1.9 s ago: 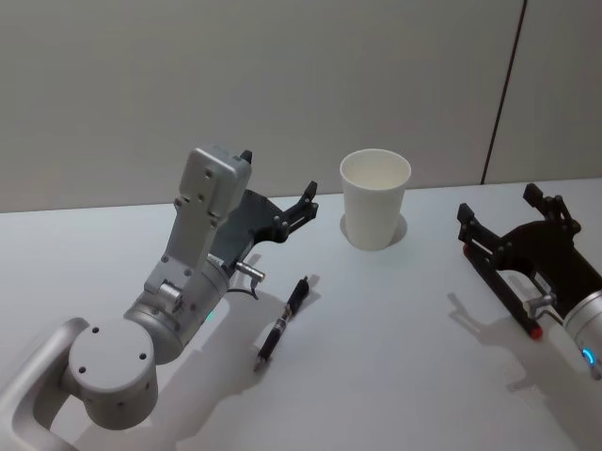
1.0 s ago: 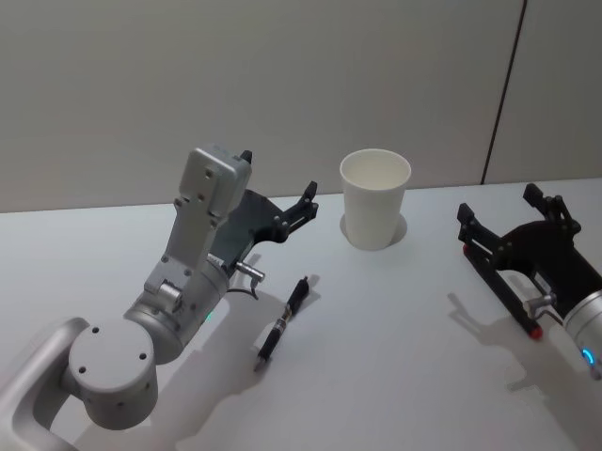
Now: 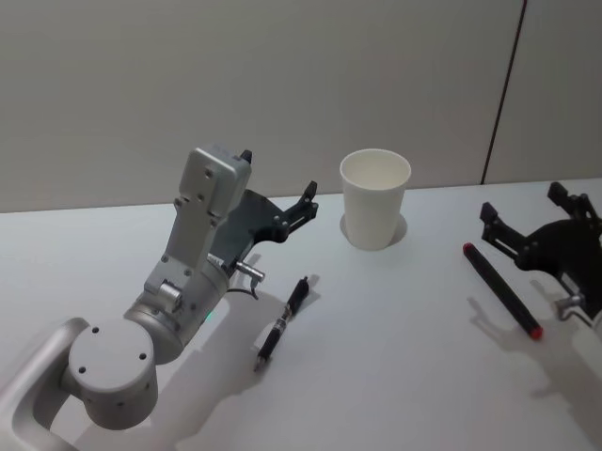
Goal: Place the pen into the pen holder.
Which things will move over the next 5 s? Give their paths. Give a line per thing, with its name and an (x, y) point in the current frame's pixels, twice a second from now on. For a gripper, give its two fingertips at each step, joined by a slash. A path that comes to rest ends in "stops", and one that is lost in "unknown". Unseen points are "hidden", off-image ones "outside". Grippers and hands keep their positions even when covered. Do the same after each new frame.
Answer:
robot's right gripper: (483, 208)/(549, 187) (514, 211)/(582, 191) (521, 222)/(588, 205) (506, 242)/(571, 227) (495, 266)/(558, 249) (493, 281)/(554, 264) (476, 287)/(535, 271) (471, 292)/(529, 278) (474, 293)/(524, 281) (477, 289)/(523, 279) (482, 285)/(522, 277)

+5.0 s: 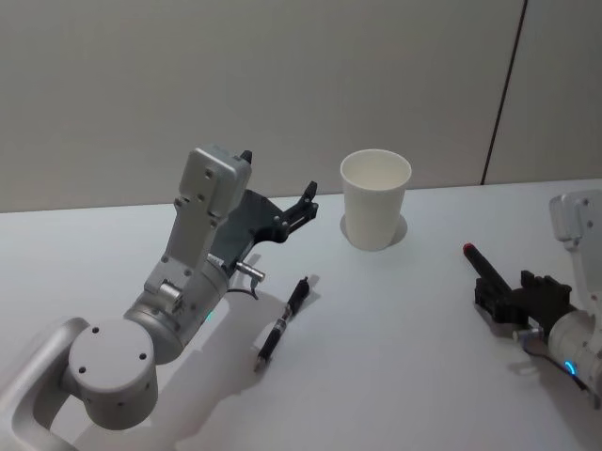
black marker with red ends: (502, 290) (502, 290) (506, 290) (507, 287) (505, 247) (493, 191) (457, 124) (418, 92) (392, 90) (376, 92) (363, 99)
robot's right gripper: (482, 285)/(522, 277) (485, 283)/(518, 276) (494, 282)/(508, 279) (496, 279)/(507, 277) (495, 244)/(507, 241) (485, 189)/(497, 186) (451, 124)/(463, 120) (410, 93)/(422, 87) (388, 95)/(400, 88) (370, 96)/(382, 89) (357, 103)/(368, 96)

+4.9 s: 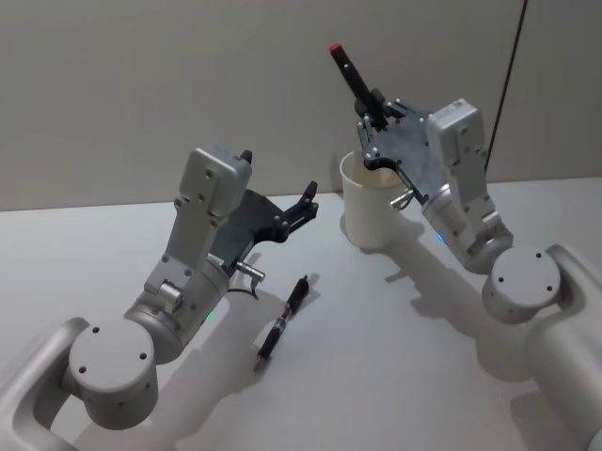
black marker with red ends: (366, 98) (353, 106) (363, 162) (364, 178) stops
robot's right gripper: (360, 101)/(371, 94) (347, 109)/(357, 102) (334, 115)/(356, 100) (322, 123)/(366, 92) (340, 113)/(396, 81) (377, 114)/(436, 87) (400, 130)/(461, 105) (434, 158)/(496, 136) (457, 190)/(520, 170) (463, 208)/(527, 188) (463, 208)/(527, 188)

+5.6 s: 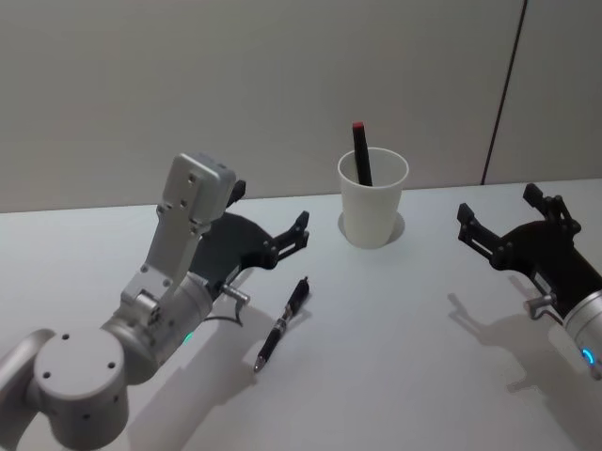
robot's left gripper: (243, 189)/(302, 220) (233, 235)/(292, 265) (229, 271)/(288, 301) (236, 295)/(293, 325) (248, 305)/(305, 335) (255, 307)/(312, 337) (254, 310)/(310, 339) (252, 314)/(308, 342) (250, 318)/(307, 343) (251, 320)/(307, 343) (260, 324)/(297, 339)

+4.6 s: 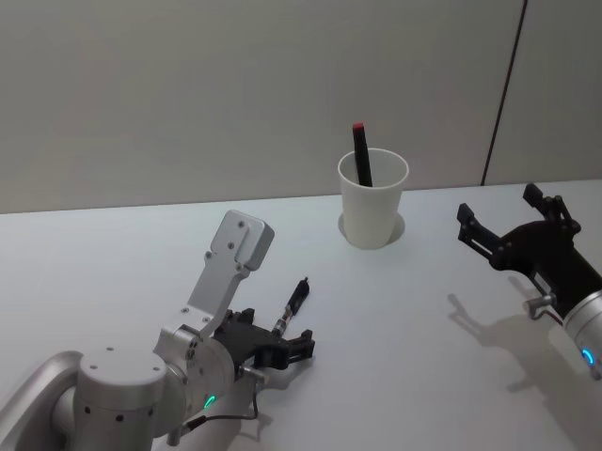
black and silver ballpoint pen: (281, 324) (281, 324) (281, 324) (281, 324) (282, 325) (283, 324) (282, 321) (262, 277) (239, 223) (245, 182) (285, 178)
robot's left gripper: (252, 321)/(306, 343) (262, 325)/(295, 338) (267, 328)/(291, 338) (270, 330)/(288, 337) (272, 331)/(285, 336) (274, 332)/(282, 336) (273, 331)/(282, 334) (259, 293)/(268, 295) (233, 237)/(243, 238) (236, 195)/(245, 195) (270, 184)/(279, 185)

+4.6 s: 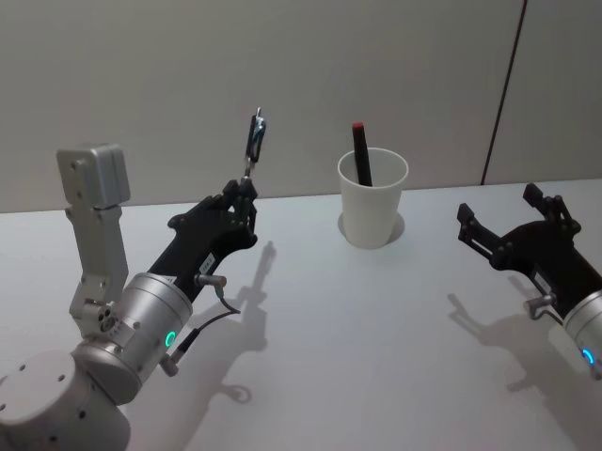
black and silver ballpoint pen: (247, 175) (295, 178) (342, 182) (374, 195) (377, 187) (382, 185) (387, 187) stops
robot's left gripper: (241, 191)/(250, 191) (277, 184)/(286, 185) (330, 200)/(338, 203) (361, 215)/(368, 219) (363, 207)/(371, 211) (368, 205)/(376, 209) (372, 207)/(380, 211) stops
robot's right gripper: (463, 208)/(527, 188) (463, 208)/(527, 188) (463, 208)/(527, 188) (463, 208)/(527, 188) (463, 208)/(527, 188) (463, 208)/(527, 188) (462, 208)/(526, 188) (462, 207)/(522, 190) (467, 192)/(518, 184) (464, 166)/(500, 174) (446, 138)/(475, 163)

